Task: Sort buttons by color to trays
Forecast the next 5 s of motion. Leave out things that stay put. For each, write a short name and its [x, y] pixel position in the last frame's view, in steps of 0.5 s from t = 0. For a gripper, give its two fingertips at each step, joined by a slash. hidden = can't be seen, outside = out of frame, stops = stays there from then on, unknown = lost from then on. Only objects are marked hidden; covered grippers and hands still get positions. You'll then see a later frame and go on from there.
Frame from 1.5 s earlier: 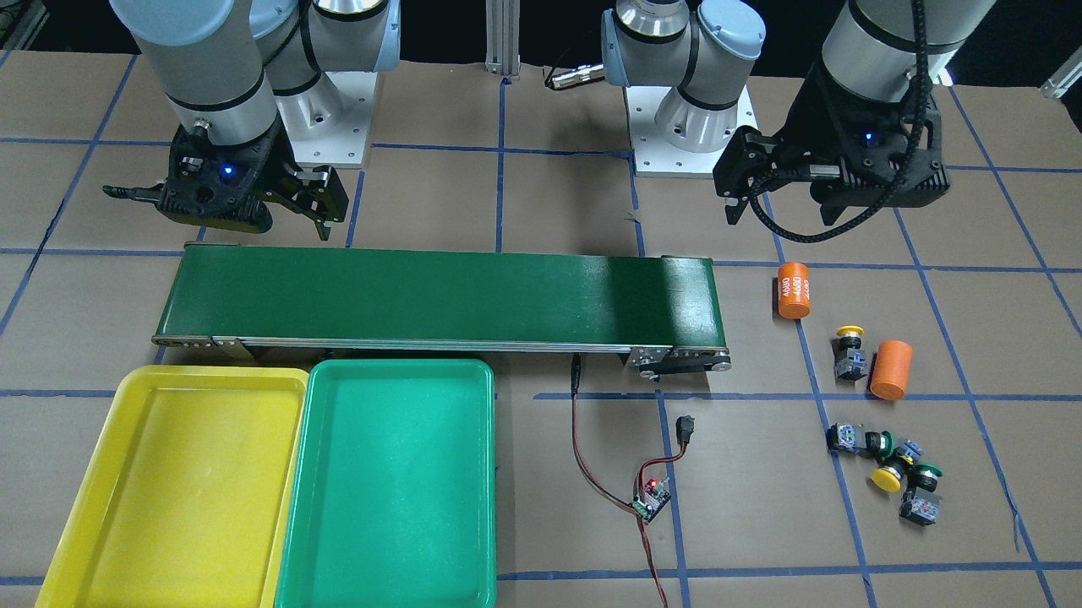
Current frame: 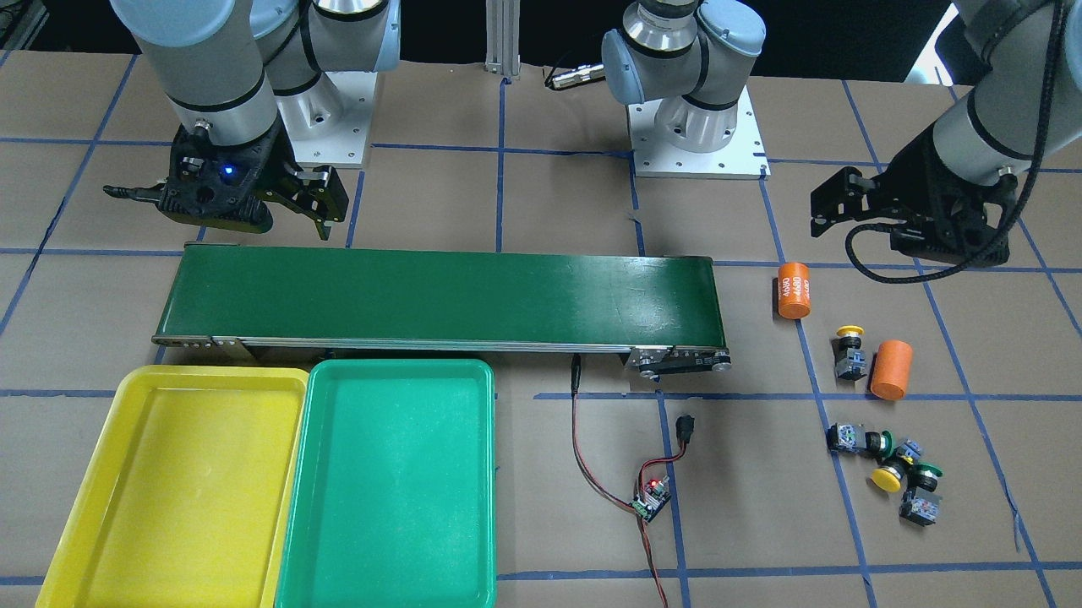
orange cylinder with white print: [793, 291] [793, 291] [793, 291] [793, 291] [793, 291] [788, 290] [781, 289] [758, 289] [711, 290] [663, 290] [663, 297]
robot's left gripper: [889, 246]/[816, 234] [874, 279]/[814, 264] [849, 286]/[791, 271] [832, 291]/[779, 276] [817, 291]/[765, 277] [800, 296]/[769, 286] [808, 298]/[780, 289] [752, 291]/[725, 273] [700, 295]/[680, 271] [674, 296]/[656, 269] [732, 312]/[692, 271]

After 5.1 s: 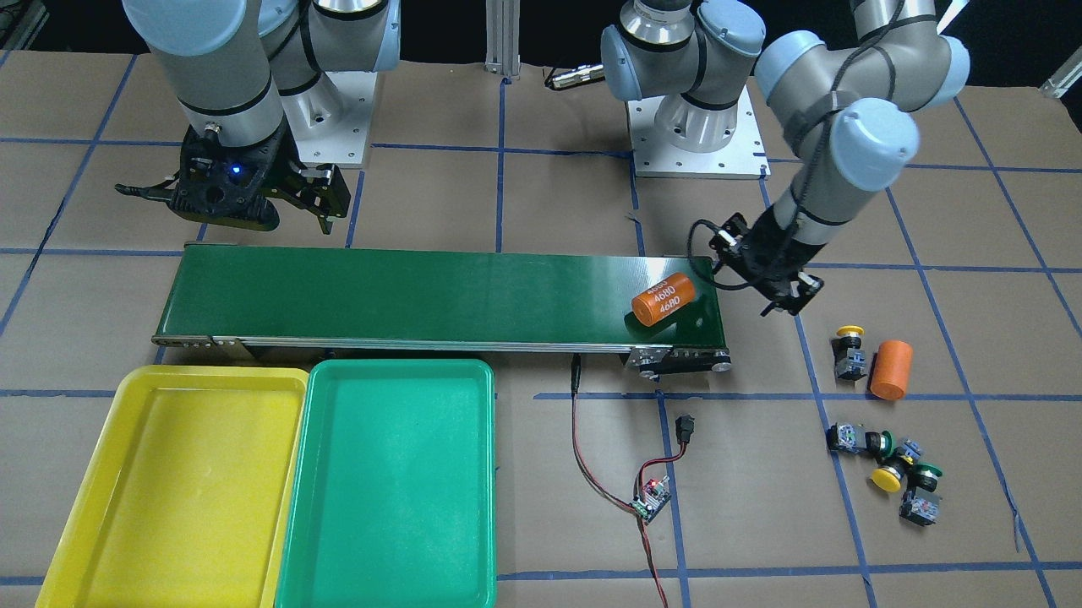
orange cylinder with white print: [664, 299] [647, 293] [629, 287] [611, 279] [606, 287] [602, 295] [588, 293] [574, 290] [562, 289] [551, 289] [539, 289]
yellow push button: [849, 353] [849, 353] [849, 353] [849, 353] [845, 351] [840, 349] [771, 324] [703, 300] [662, 288] [646, 287] [634, 287]
robot's left gripper: [759, 311]/[716, 273] [853, 304]/[803, 279] [878, 333]/[828, 314] [871, 348]/[822, 335] [858, 355]/[823, 346] [845, 348]/[827, 344] [785, 308]/[766, 305] [696, 282]/[677, 281] [677, 291]/[648, 290] [755, 313]/[696, 311] [893, 355]/[834, 343]

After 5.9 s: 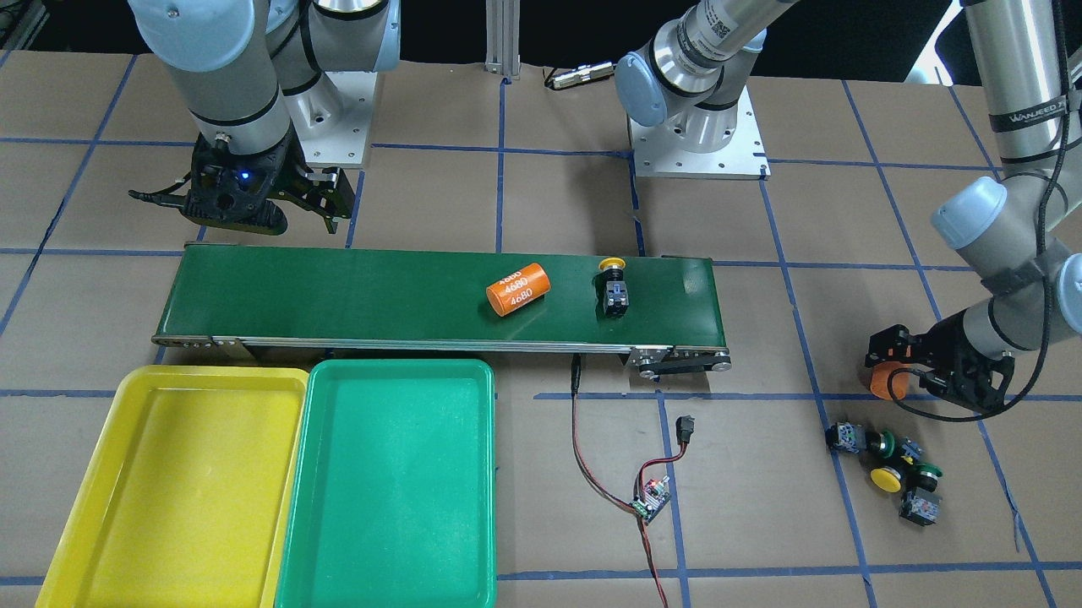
orange cylinder with white print: [517, 289] [505, 289] [493, 289] [481, 289] [468, 289] [456, 288] [444, 287] [431, 287] [418, 287] [406, 287] [395, 287]
yellow push button: [614, 285] [601, 285] [589, 285] [577, 285] [565, 285] [552, 284] [540, 284] [528, 284] [516, 284] [504, 284] [493, 284]
plain orange cylinder: [891, 370] [886, 364] [796, 335] [707, 309] [658, 300] [644, 293] [632, 289] [620, 289] [609, 289] [597, 289] [586, 289]
robot's left gripper: [915, 382]/[865, 363] [892, 370]/[865, 359] [844, 340]/[815, 322] [710, 316]/[690, 290] [669, 312]/[652, 285] [696, 322]/[658, 276] [784, 323]/[733, 283] [878, 367]/[822, 345] [906, 406]/[847, 391] [899, 421]/[842, 406] [887, 426]/[830, 410]

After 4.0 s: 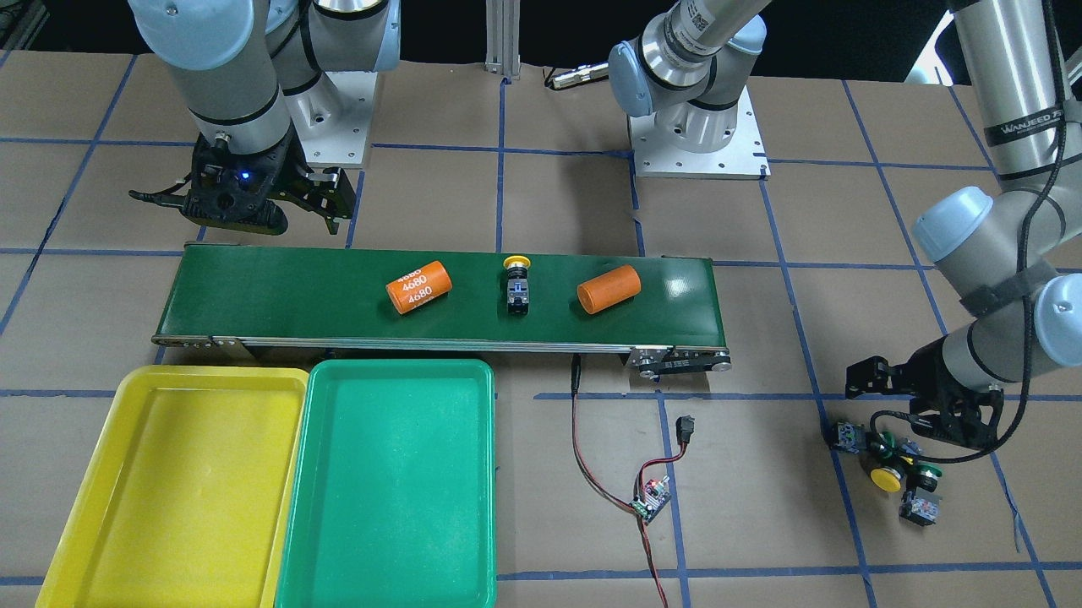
orange cylinder with white print: [418, 287] [406, 287] [394, 287] [383, 287] [372, 286] [361, 286] [349, 285] [335, 285] [321, 285] [311, 285] [300, 285]
yellow push button: [516, 284] [504, 284] [493, 284] [481, 283] [470, 283] [459, 282] [447, 282] [435, 282] [423, 282] [412, 282] [402, 282]
plain orange cylinder: [609, 289] [597, 289] [585, 289] [574, 289] [563, 289] [552, 289] [541, 289] [530, 289] [519, 289] [508, 289] [496, 289]
green push button: [859, 441] [859, 441] [859, 441] [858, 441] [857, 441] [856, 441] [826, 414] [764, 359] [702, 303] [670, 296] [640, 291]
robot's left gripper: [906, 407]/[847, 391] [899, 421]/[842, 406] [887, 426]/[830, 410] [880, 429]/[825, 413] [876, 435]/[822, 419] [872, 441]/[819, 425] [865, 431]/[819, 420] [795, 357]/[748, 348] [712, 299]/[668, 291] [675, 283]/[628, 277] [721, 305]/[665, 304]
robot's right gripper: [332, 229]/[259, 219] [332, 228]/[259, 218] [332, 228]/[258, 218] [332, 230]/[258, 220] [332, 232]/[258, 222] [351, 240]/[279, 231] [422, 263]/[352, 264] [432, 278]/[362, 279] [437, 302]/[371, 304] [436, 302]/[374, 302] [421, 291]/[373, 290]

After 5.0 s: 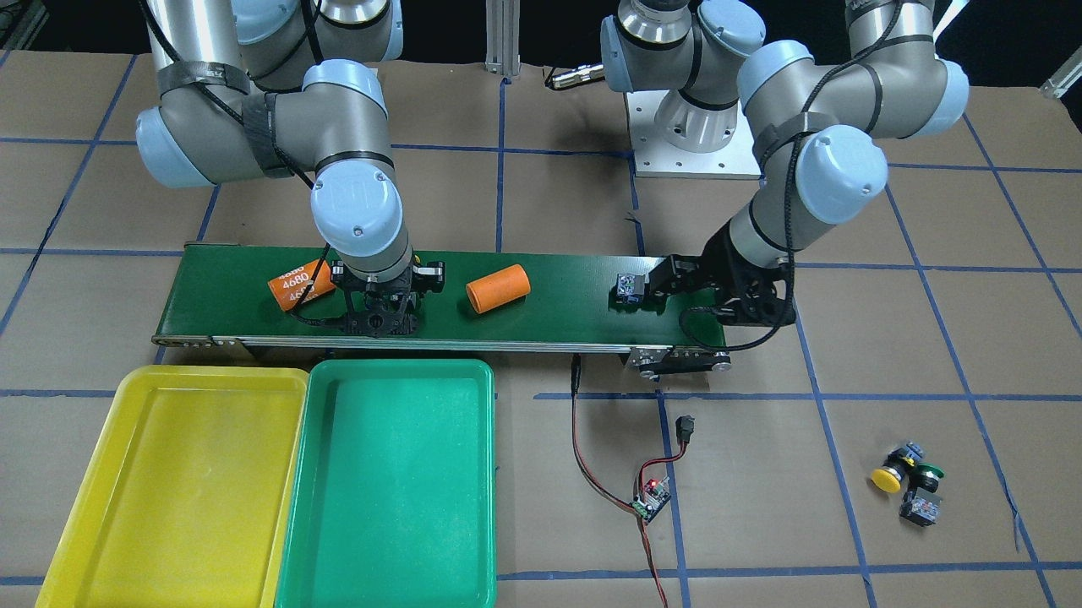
orange cylinder with white print: [301, 285] [289, 285] [276, 284] [266, 283] [255, 282] [247, 282] hidden hidden hidden [186, 280] [171, 280]
yellow push button: [402, 282] hidden hidden hidden [187, 517] [206, 539] stops
plain orange cylinder: [497, 289] [486, 288] [475, 287] [464, 287] [452, 287] [441, 287] [428, 287] [414, 287] [401, 286] [388, 285] [375, 285]
green push button: [641, 291] [630, 291] [619, 291] [607, 291] [596, 291] [585, 291] [573, 291] [561, 290] [548, 289] [536, 289] [524, 289]
robot's left gripper: [716, 303]/[660, 301] [844, 374]/[786, 384] [923, 445]/[870, 462] [925, 453]/[876, 474] [915, 448]/[869, 471] [918, 451]/[872, 474] [929, 458]/[882, 482] [918, 452]/[872, 475] stops
robot's right gripper: [422, 291]/[372, 290] [402, 295]/[379, 294] [383, 351]/[359, 350] [253, 478]/[225, 476] [192, 520]/[160, 518] [206, 470]/[115, 465] [295, 408]/[201, 411] [325, 370]/[235, 374] [334, 354]/[246, 358] [364, 337]/[283, 344] [383, 334]/[306, 333]

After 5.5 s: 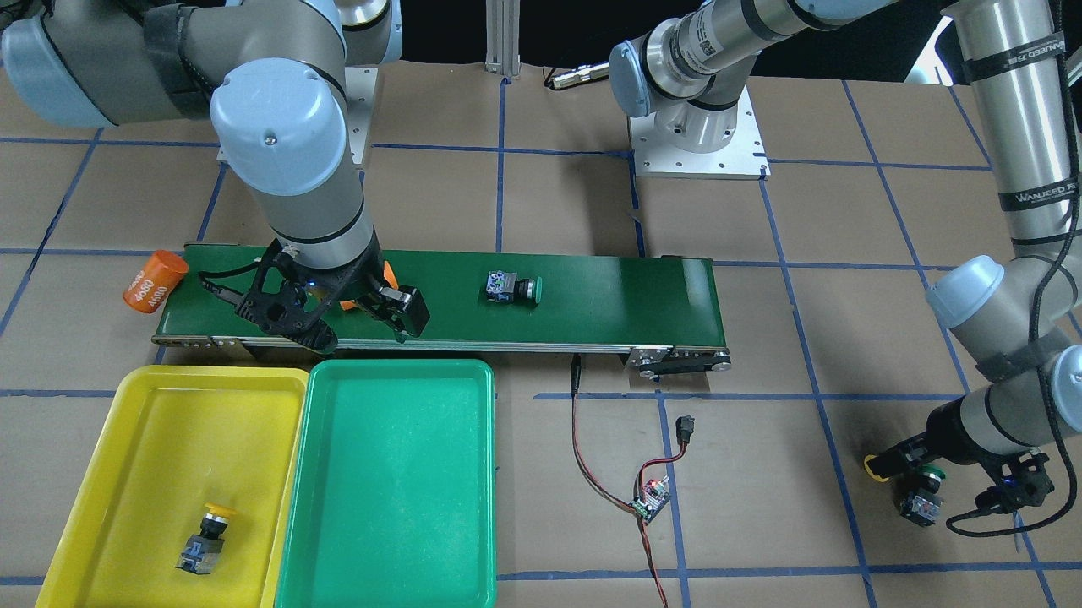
orange cylinder with white print: [155, 280] [103, 324] [81, 346] stops
plain orange cylinder: [362, 285] [348, 285] [336, 285] [324, 284] [313, 284] [300, 284] [286, 284] [273, 283] [261, 282] [249, 282] [238, 282]
green push button: [512, 289] [500, 289] [488, 289] [477, 289] [465, 289] [453, 290] [442, 291] [435, 292] [427, 308] [418, 370] [409, 427]
yellow push button: [891, 461] [887, 450] hidden hidden hidden hidden [615, 289] [603, 289] [592, 289] [581, 288] [570, 287]
robot's left gripper: [917, 446]/[872, 468] [912, 451]/[873, 467] [845, 398]/[799, 406] [700, 317]/[651, 310] [663, 288]/[616, 281] [687, 292]/[626, 288] [803, 334]/[743, 342] [904, 420]/[845, 423] [966, 505]/[905, 498] [944, 506]/[888, 495] [920, 496]/[879, 488]
robot's right gripper: [402, 334]/[335, 304] [419, 340]/[376, 290] [418, 347]/[388, 291] [429, 330]/[405, 275] [436, 302]/[414, 250] [436, 297]/[416, 249] [436, 305]/[416, 257] [435, 311]/[417, 268] [430, 308]/[419, 286] [420, 346]/[407, 324] [411, 440]/[398, 417]

